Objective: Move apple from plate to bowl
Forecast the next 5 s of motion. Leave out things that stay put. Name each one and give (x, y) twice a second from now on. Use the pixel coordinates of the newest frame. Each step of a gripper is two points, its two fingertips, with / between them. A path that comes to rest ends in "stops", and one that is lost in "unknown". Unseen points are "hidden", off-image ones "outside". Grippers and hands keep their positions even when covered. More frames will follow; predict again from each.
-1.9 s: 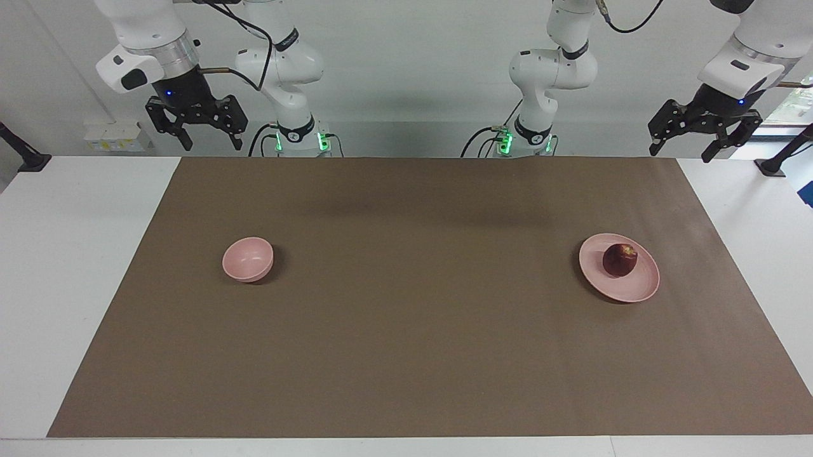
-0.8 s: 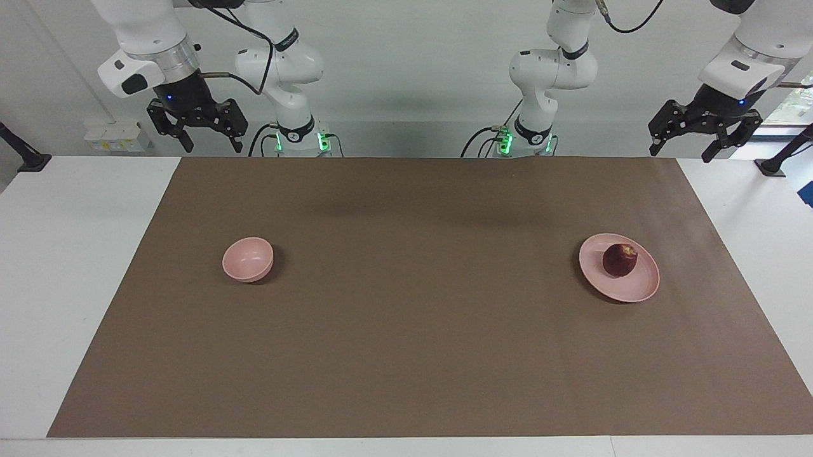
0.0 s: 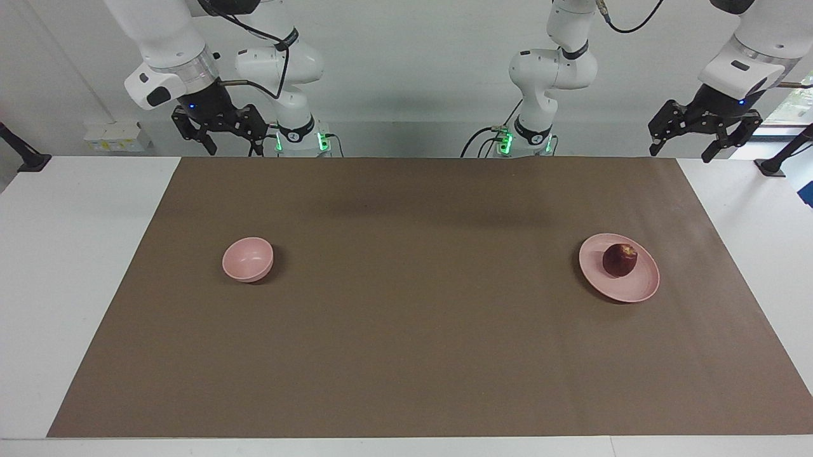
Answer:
dark red apple: (620, 259) (620, 259) (620, 259) (620, 259) (620, 259) (620, 260) (613, 257) (571, 240) (533, 224) (514, 215) (498, 205)
robot's left gripper: (656, 152)/(705, 158) (660, 148)/(709, 153) (647, 186)/(693, 191) (622, 228)/(662, 233) (614, 255)/(651, 259) (612, 261)/(638, 264) (608, 259)/(633, 262) (569, 242)/(590, 250) (525, 219)/(538, 230) (506, 209)/(516, 221) (491, 196)/(502, 208)
robot's right gripper: (217, 152)/(260, 152) (233, 152)/(275, 152) (264, 146)/(301, 148) (331, 141)/(360, 149) (384, 156)/(399, 177) (416, 175)/(421, 204) (436, 183)/(437, 213) (452, 187)/(449, 217) (466, 193)/(463, 223) (478, 191)/(475, 220) (489, 190)/(487, 218)

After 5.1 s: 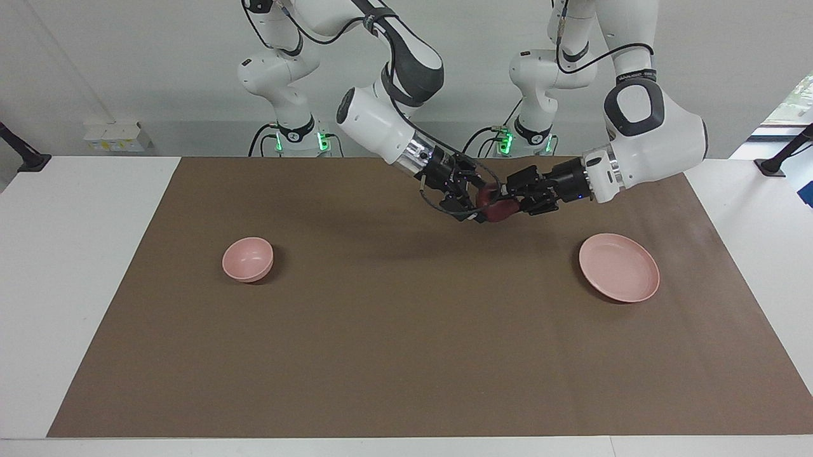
dark red apple: (495, 203) (491, 194) (490, 195) (476, 197) (429, 217) (403, 221) (344, 224) (294, 232) (252, 252) (247, 257) (243, 264)
robot's left gripper: (487, 194)/(499, 207) (485, 193)/(496, 205) (492, 184)/(510, 202) (513, 196)/(543, 210) (546, 207)/(582, 216) (576, 217)/(618, 223) (632, 175)/(681, 178) (643, 165)/(692, 167) (652, 161)/(698, 161) stops
robot's right gripper: (490, 189)/(489, 218) (492, 194)/(491, 217) (490, 198)/(489, 219) (479, 199)/(485, 216) (425, 220)/(441, 232) (371, 228)/(395, 236) (299, 231)/(325, 237) (248, 253)/(274, 257) (241, 259)/(267, 261) (238, 260)/(265, 262) (232, 268)/(258, 270)

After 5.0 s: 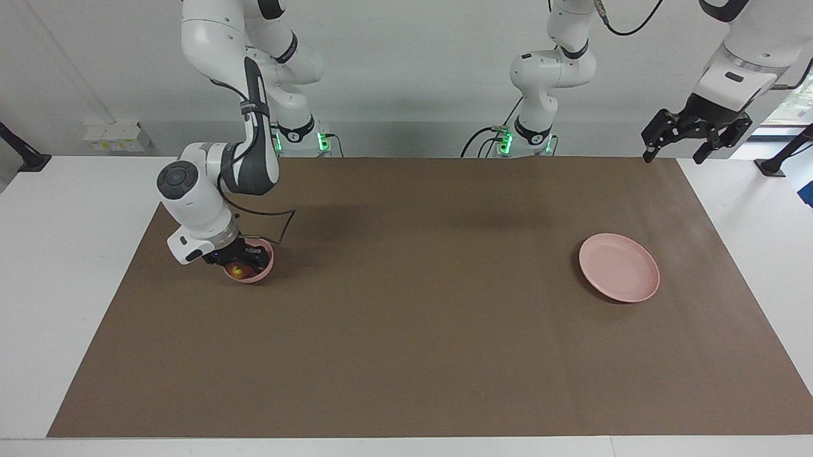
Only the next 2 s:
robot's right gripper: (232, 268)/(258, 270) (233, 268)/(263, 270) (227, 254)/(263, 256) (208, 205)/(249, 207) (190, 149)/(235, 151)

